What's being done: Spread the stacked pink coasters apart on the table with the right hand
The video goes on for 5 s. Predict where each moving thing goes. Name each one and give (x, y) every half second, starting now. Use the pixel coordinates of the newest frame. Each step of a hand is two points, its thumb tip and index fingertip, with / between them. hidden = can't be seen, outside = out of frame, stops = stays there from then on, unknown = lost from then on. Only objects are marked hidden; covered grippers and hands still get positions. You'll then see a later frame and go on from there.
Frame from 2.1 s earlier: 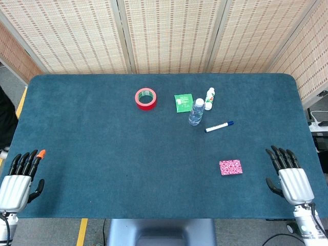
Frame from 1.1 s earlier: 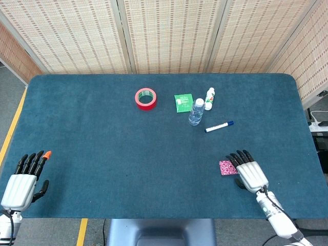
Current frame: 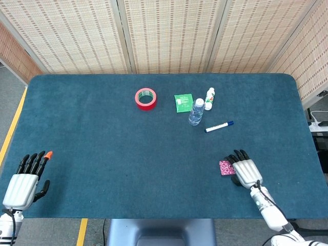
pink patterned coaster: (231, 167) (231, 167) (231, 167) (231, 168) (230, 168) (230, 168) (231, 166) (213, 164) (201, 170) stops
left robot hand: (48, 181)/(51, 152) (48, 180)/(51, 152) (49, 180)/(52, 152) (49, 181)/(53, 153) (50, 181)/(54, 153) (50, 181)/(53, 153) (50, 181)/(53, 153) (50, 181)/(53, 153) (51, 182)/(54, 154) (52, 182)/(56, 154) (54, 183)/(59, 155)
right robot hand: (232, 177)/(224, 158) (232, 176)/(225, 158) (232, 176)/(226, 158) (231, 176)/(225, 159) (230, 176)/(226, 159) (230, 175)/(226, 158) (231, 174)/(226, 156) (215, 173)/(209, 155) (204, 178)/(196, 161) (210, 179)/(198, 155) (225, 178)/(214, 154)

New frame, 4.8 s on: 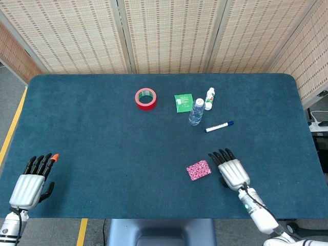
pink patterned coaster: hidden (231, 168) (231, 168) (231, 168) (231, 168) (231, 169) (231, 169) (231, 168) (229, 162) (219, 152) (217, 151)
right robot hand: (220, 179)/(209, 154) (232, 178)/(222, 155) (230, 177)/(223, 157) (230, 176)/(223, 158) (229, 177)/(223, 160) (228, 177)/(223, 160) (228, 177)/(223, 160) (228, 177)/(223, 159) (225, 171)/(221, 153) (218, 161)/(211, 143) (215, 161)/(207, 138)

